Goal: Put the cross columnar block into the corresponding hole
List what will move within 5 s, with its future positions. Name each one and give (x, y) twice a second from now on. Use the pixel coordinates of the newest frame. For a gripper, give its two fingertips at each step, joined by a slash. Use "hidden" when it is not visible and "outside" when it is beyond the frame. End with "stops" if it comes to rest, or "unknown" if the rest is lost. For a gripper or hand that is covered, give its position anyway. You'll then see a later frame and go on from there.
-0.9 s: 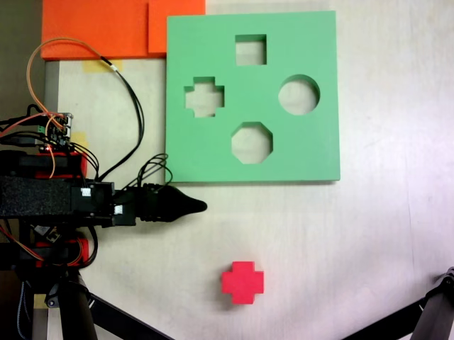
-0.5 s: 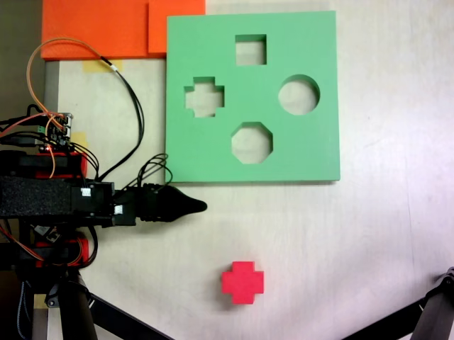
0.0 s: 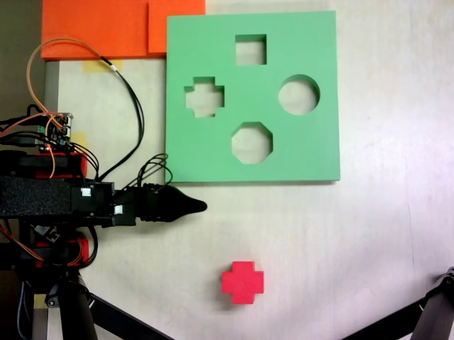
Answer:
red cross-shaped block: (243, 283) (243, 283) (243, 283) (243, 283) (243, 283) (243, 283) (243, 283) (243, 282) (240, 278) (228, 259) (227, 185)
gripper: (203, 205)/(172, 206) (201, 223)/(172, 212) (182, 251)/(165, 229) (168, 252)/(141, 219) (224, 278)/(171, 221) (258, 292)/(206, 235) (262, 299)/(213, 243) (251, 294)/(213, 249) (235, 288)/(205, 249) (220, 273)/(190, 236) (230, 192)/(186, 171)

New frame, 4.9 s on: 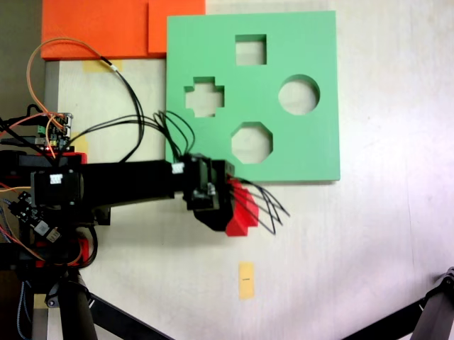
red cross-shaped block: (231, 207) (211, 98) (198, 84) (196, 84) (196, 82) (198, 85) (200, 89) (202, 92) stops
gripper: (231, 216)/(190, 190) (224, 114)/(176, 108) (216, 101)/(169, 98) (215, 100)/(168, 97) (213, 96)/(166, 95) (214, 99)/(168, 97) (239, 105)/(171, 97) (251, 92)/(174, 90) (251, 117)/(188, 125) (273, 195)/(236, 188) (231, 210)/(206, 208)

